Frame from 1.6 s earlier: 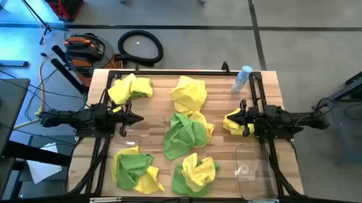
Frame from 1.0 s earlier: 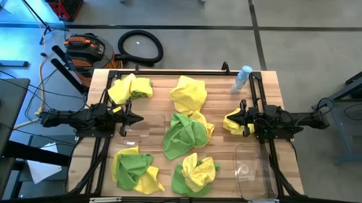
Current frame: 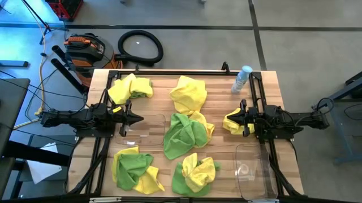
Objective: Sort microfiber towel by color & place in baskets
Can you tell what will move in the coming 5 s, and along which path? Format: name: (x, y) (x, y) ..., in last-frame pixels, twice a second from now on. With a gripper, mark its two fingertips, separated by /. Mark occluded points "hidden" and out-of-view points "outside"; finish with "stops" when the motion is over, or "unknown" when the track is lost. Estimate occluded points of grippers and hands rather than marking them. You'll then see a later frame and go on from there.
robot's right gripper: (227, 117)/(227, 117) (227, 117)/(227, 117) (227, 117)/(227, 117) (227, 117)/(227, 117) (227, 117)/(227, 117) (240, 98)/(240, 98) (219, 91)/(219, 91) (231, 104)/(231, 104) (241, 118)/(245, 112) (237, 128)/(241, 120) (228, 128)/(235, 123)

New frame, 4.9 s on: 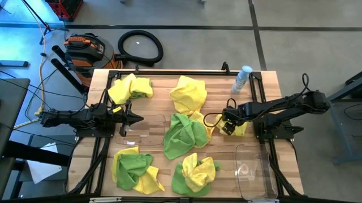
yellow microfiber towel: (232, 123) (233, 121) (233, 119) (235, 121) (242, 141) (249, 161) (252, 169) stops
robot's right gripper: (227, 127)/(233, 121) (230, 125)/(233, 123) (233, 119)/(234, 119) (236, 123)/(236, 122) (256, 154)/(256, 154) (256, 168)/(256, 168) (250, 170)/(250, 170) (251, 172)/(251, 168) (256, 171)/(256, 165) (241, 155)/(243, 151) (225, 132)/(225, 131)

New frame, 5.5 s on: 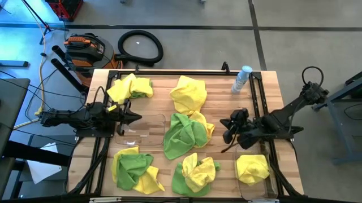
green microfiber towel: (133, 170) (133, 170) (133, 170) (133, 170) (133, 170) (134, 170) (134, 170) (134, 170) (137, 163) (155, 145) (144, 121)
robot's left gripper: (141, 118)/(141, 118) (150, 116)/(150, 116) (160, 128)/(160, 128) (136, 155)/(136, 155) (125, 164)/(127, 165) (124, 166)/(130, 168) (128, 165)/(133, 166) (131, 169)/(131, 169) (132, 163)/(132, 163) (144, 129)/(144, 129) (132, 102)/(132, 102)
robot's right gripper: (219, 121)/(219, 121) (207, 118)/(207, 118) (208, 132)/(208, 132) (217, 135)/(217, 135) (218, 138)/(218, 138) (218, 138)/(218, 138) (218, 138)/(218, 138) (218, 137)/(218, 137) (218, 137)/(218, 137) (217, 136)/(217, 136) (216, 131)/(216, 131)

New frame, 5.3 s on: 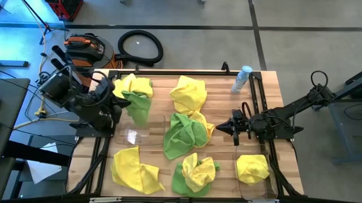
green microfiber towel: (137, 107) (143, 123) (146, 133) stops
robot's left gripper: (131, 102)/(131, 102) (134, 119)/(134, 119) (141, 134)/(141, 134) (139, 133)/(139, 133) (142, 135)/(145, 135) (145, 134)/(149, 136) (138, 136)/(142, 137) (140, 133)/(143, 136) (135, 115)/(137, 119) (132, 110)/(133, 114) (131, 110)/(132, 114)
robot's right gripper: (216, 128)/(216, 128) (216, 126)/(216, 126) (216, 126)/(216, 126) (216, 126)/(216, 126) (216, 126)/(216, 126) (216, 126)/(216, 126) (216, 126)/(216, 126) (209, 119)/(209, 118) (190, 102)/(194, 99) (185, 99)/(189, 95) (189, 98)/(189, 98)

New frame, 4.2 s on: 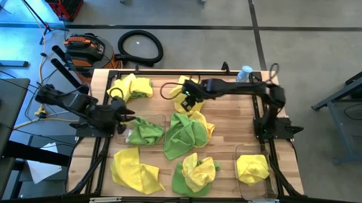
yellow microfiber towel: (188, 99) (190, 98) (192, 97) (206, 109) (237, 141) (268, 173) (263, 172) (252, 164) (251, 164) (252, 167) (252, 167)
robot's left gripper: (135, 114)/(136, 118) (131, 110)/(132, 114) (131, 110)/(132, 114) (131, 110)/(132, 114) (134, 111)/(135, 115) (136, 113)/(137, 116) (137, 112)/(138, 115) (137, 111)/(138, 115) (137, 111)/(138, 115) (137, 111)/(138, 115) (148, 113)/(150, 117)
robot's right gripper: (188, 100)/(192, 96) (186, 100)/(190, 97) (191, 95)/(191, 95) (210, 99)/(210, 99) (236, 140)/(236, 140) (275, 173)/(275, 173) (265, 165)/(265, 165) (252, 163)/(252, 163) (249, 166)/(249, 165) (252, 168)/(256, 164) (250, 155)/(254, 151)

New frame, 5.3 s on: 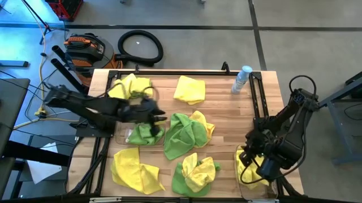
green microfiber towel: (184, 135) (184, 135) (184, 136) (182, 131) (181, 125) (161, 125) (146, 128) (145, 129) stops
robot's left gripper: (166, 113)/(167, 117) (188, 125)/(189, 129) (188, 132)/(188, 135) (188, 130)/(188, 131) (182, 118)/(182, 118) (150, 113)/(150, 113) (134, 117)/(134, 117) (134, 115)/(134, 115) (143, 127)/(143, 127) (144, 132)/(144, 132) (142, 132)/(143, 133)
robot's right gripper: (241, 146)/(245, 143) (234, 139)/(238, 135) (234, 139)/(238, 135) (233, 137)/(237, 133) (232, 135)/(236, 131) (228, 128)/(232, 125) (215, 123)/(219, 120) (213, 120)/(217, 117) (209, 118)/(213, 115) stops

